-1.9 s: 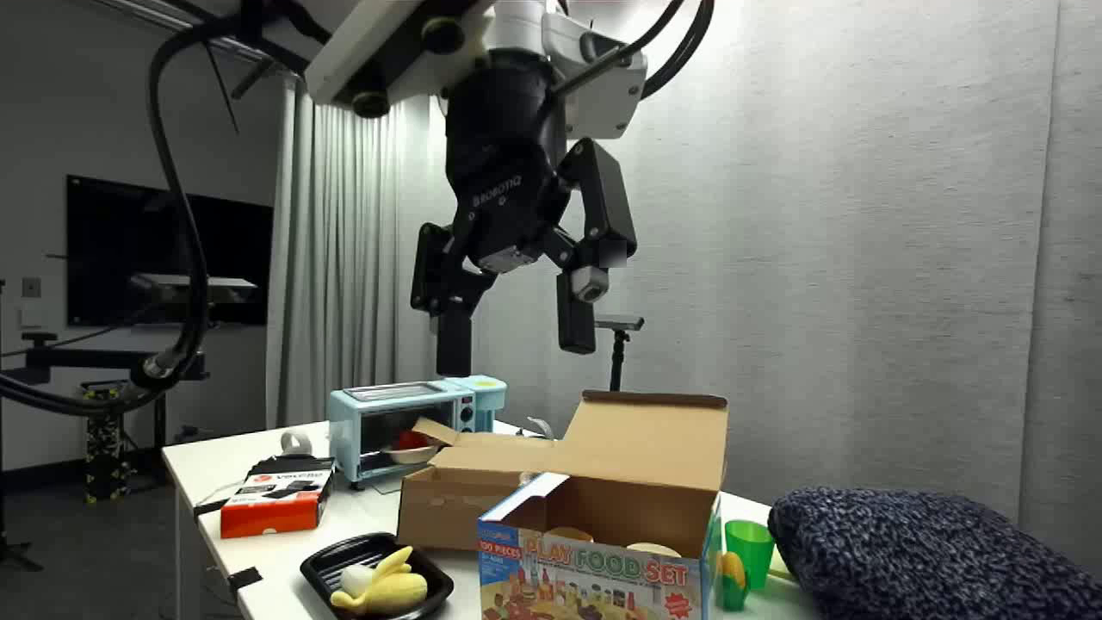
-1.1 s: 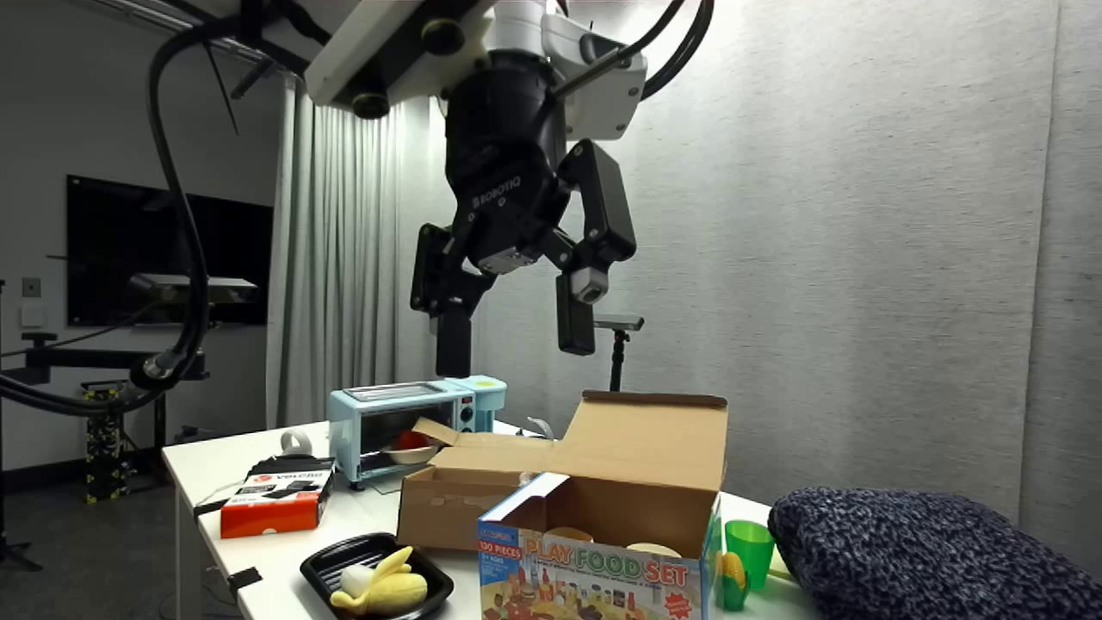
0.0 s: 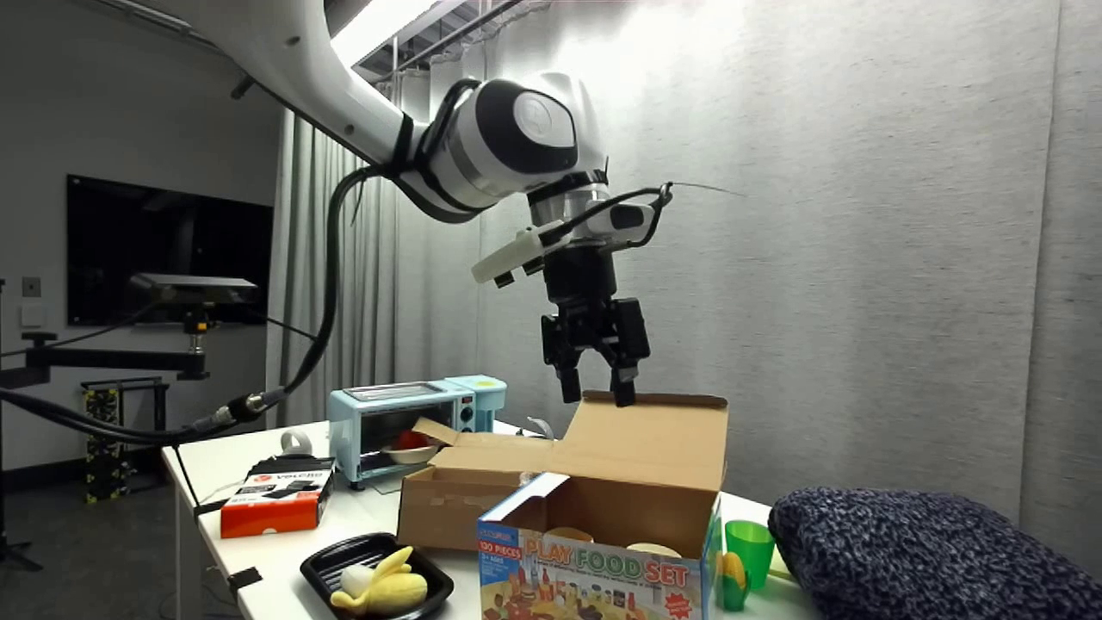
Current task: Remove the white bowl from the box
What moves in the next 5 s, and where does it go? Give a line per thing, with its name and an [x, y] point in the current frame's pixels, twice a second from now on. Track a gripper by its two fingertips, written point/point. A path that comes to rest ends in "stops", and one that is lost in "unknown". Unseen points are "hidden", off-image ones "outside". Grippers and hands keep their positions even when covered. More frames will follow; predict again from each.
white bowl: [653, 565] [653, 565] [653, 565] [653, 565] [653, 565] [655, 563] [658, 561] [672, 560] [680, 539] [669, 498] [632, 429]
gripper: [628, 404]/[578, 402] [636, 405]/[585, 402] [634, 417]/[584, 413] [644, 494]/[596, 480] [654, 527]/[608, 510] [651, 554]/[610, 538] [647, 580]/[610, 567] [665, 580]/[644, 575] [666, 545]/[664, 544] [654, 502]/[651, 502] [615, 436]/[612, 436]

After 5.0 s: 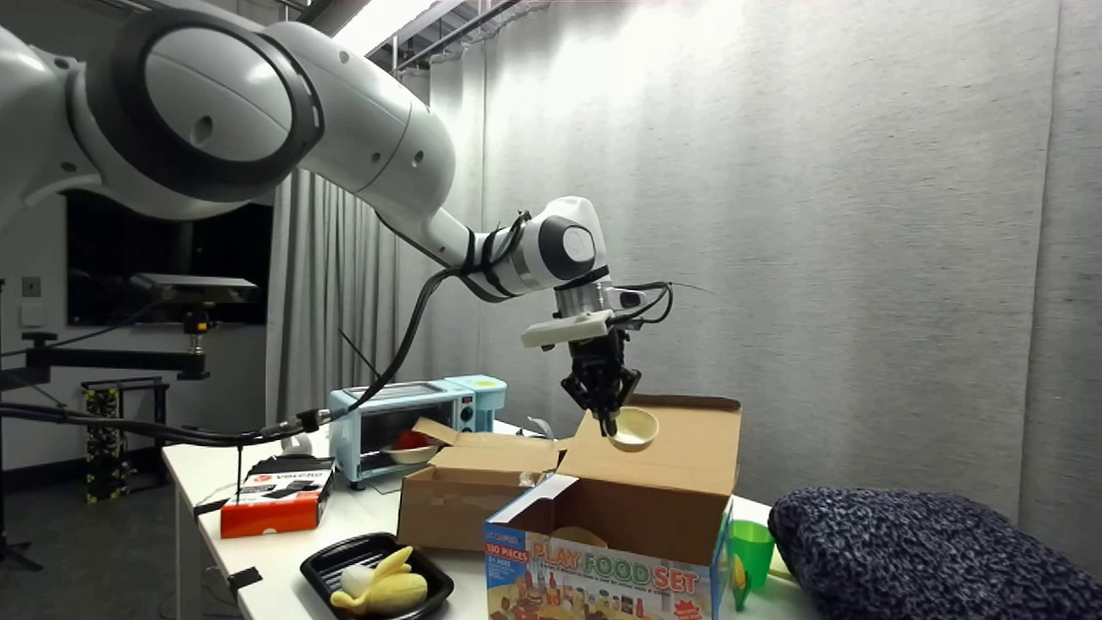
white bowl: [632, 429] [565, 426] [535, 458] [523, 474] [521, 478] [522, 479] [515, 486] [514, 486] [490, 482] [466, 484] [468, 501]
gripper: [615, 436]/[612, 436] [545, 429]/[543, 429] [517, 460]/[514, 460] [504, 478]/[502, 478] [496, 480]/[493, 480] [509, 471]/[507, 471] [501, 486]/[499, 486] [501, 486]/[499, 486] [485, 480]/[482, 480] [440, 489]/[438, 489] [464, 481]/[462, 480]

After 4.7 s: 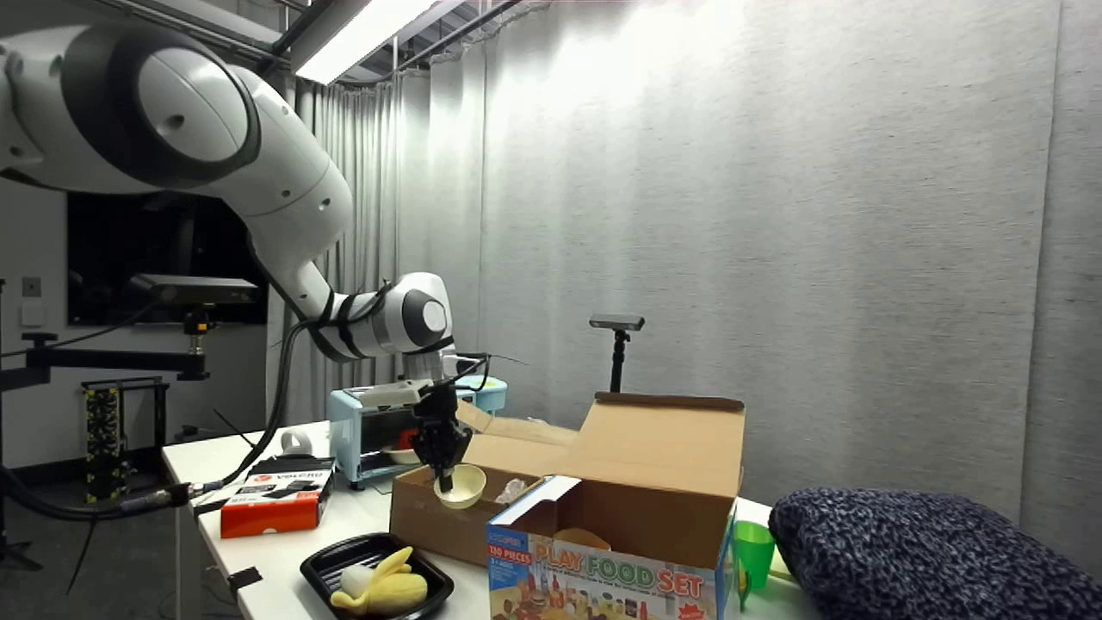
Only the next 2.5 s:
white bowl: [460, 487] [476, 512] [492, 537] [492, 554] [489, 570] [487, 582]
play food set box: [625, 536] [637, 537] [649, 539] stops
gripper: [447, 488]/[445, 488] [457, 496]/[456, 496] [477, 539]/[475, 539] [477, 545]/[475, 545] [467, 554]/[456, 551] [466, 524]/[425, 522]

